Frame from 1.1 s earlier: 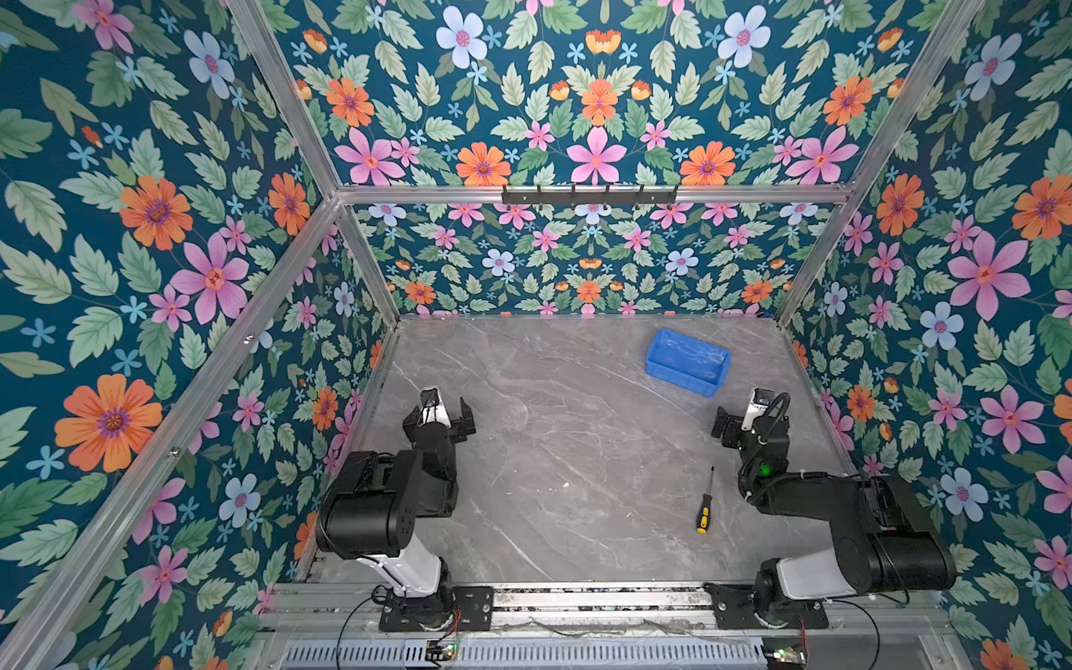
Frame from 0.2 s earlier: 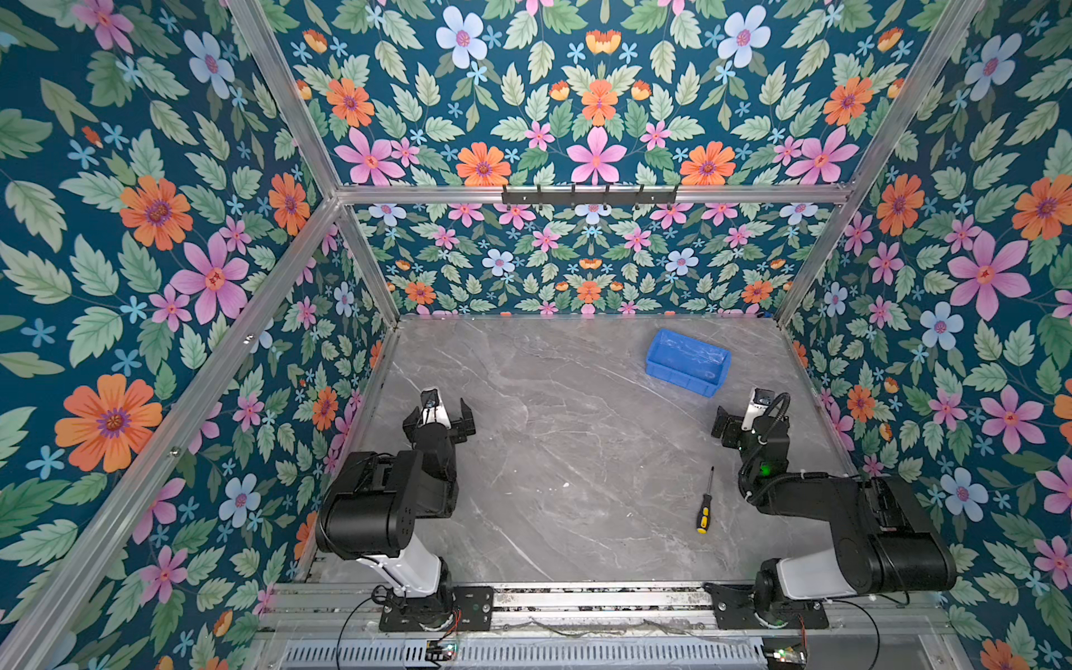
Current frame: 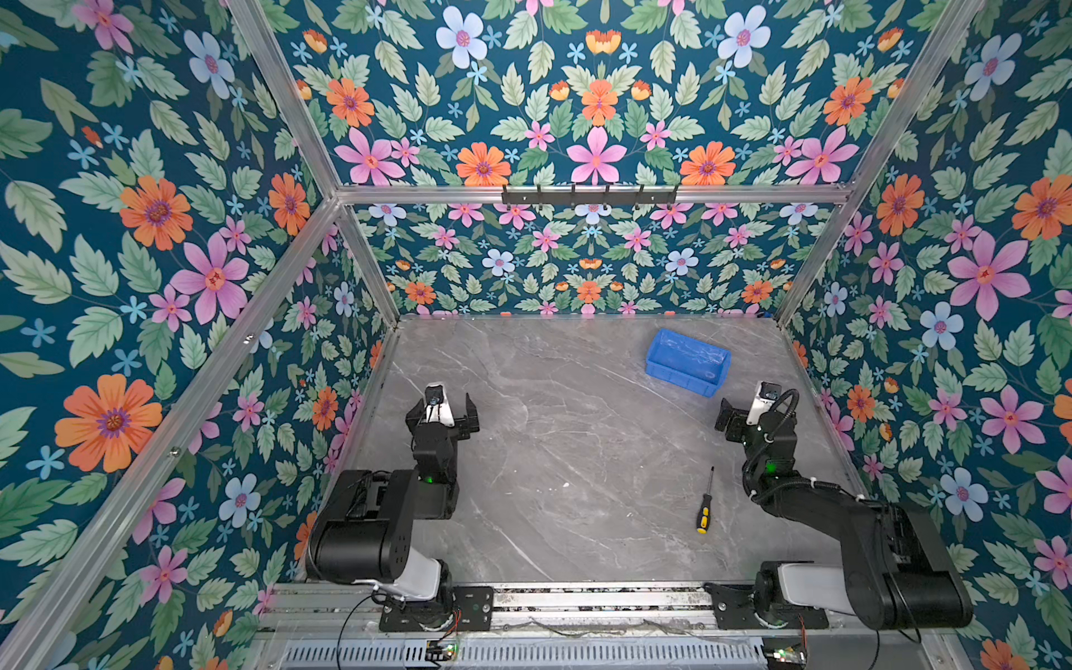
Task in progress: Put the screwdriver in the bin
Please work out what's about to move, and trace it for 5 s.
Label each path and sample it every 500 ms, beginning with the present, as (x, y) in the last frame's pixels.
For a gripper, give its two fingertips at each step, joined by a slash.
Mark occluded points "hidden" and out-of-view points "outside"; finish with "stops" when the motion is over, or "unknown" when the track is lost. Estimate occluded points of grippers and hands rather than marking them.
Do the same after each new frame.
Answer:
black and yellow screwdriver: (705, 506) (705, 506) (705, 506) (705, 506) (705, 506) (705, 502) (704, 490) (705, 443) (697, 397) (687, 355) (677, 357)
left gripper: (420, 399)/(467, 394) (468, 392)/(509, 403) (541, 406)/(570, 443) (567, 425)/(588, 469) (573, 433)/(593, 478) (573, 434)/(593, 481) (574, 435)/(593, 482) (578, 432)/(599, 477) stops
right gripper: (722, 397)/(767, 405) (720, 407)/(763, 414) (703, 442)/(739, 448) (698, 476)/(732, 487) (697, 486)/(724, 497) (701, 485)/(713, 490) (700, 474)/(711, 477) (705, 429)/(714, 433) (701, 387)/(707, 392) (693, 350)/(697, 357) (684, 353)/(687, 360)

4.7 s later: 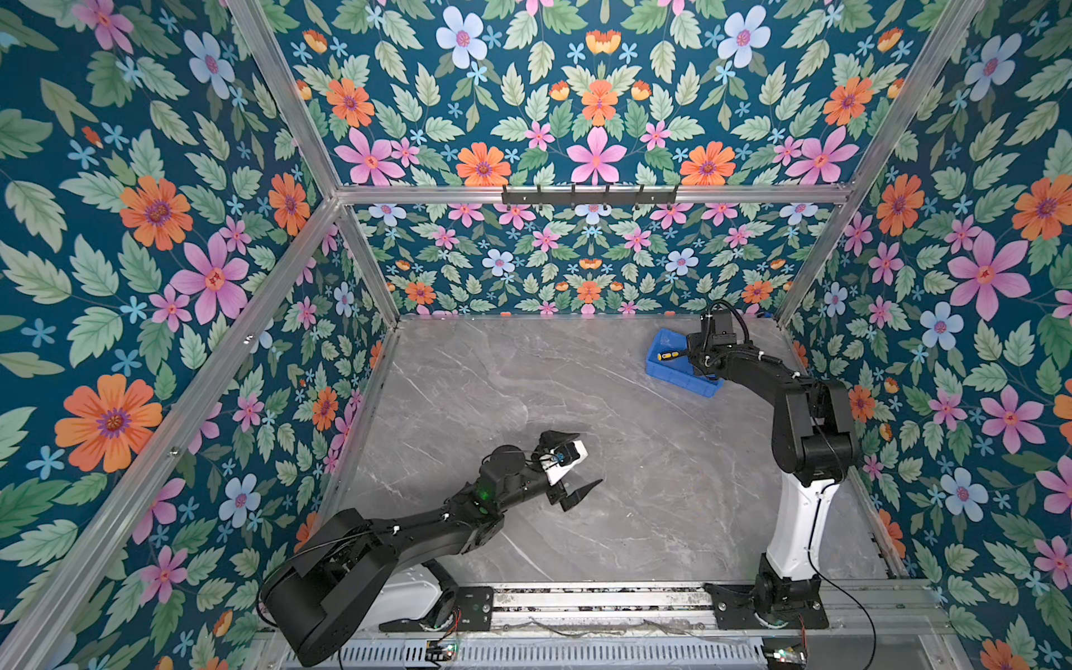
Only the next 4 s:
left gripper: (580, 434)/(603, 479) (577, 435)/(601, 480) (571, 430)/(598, 472) (539, 413)/(577, 443) (474, 397)/(523, 405) (449, 405)/(497, 408) (425, 415)/(471, 412) (414, 407)/(461, 395) (414, 409)/(461, 399)
right gripper: (687, 348)/(690, 355) (682, 356)/(685, 364) (685, 341)/(691, 372) (693, 337)/(715, 370) (705, 355)/(742, 374) (722, 382)/(761, 399) (734, 410)/(774, 424) (720, 405)/(764, 415) (720, 405)/(764, 415)

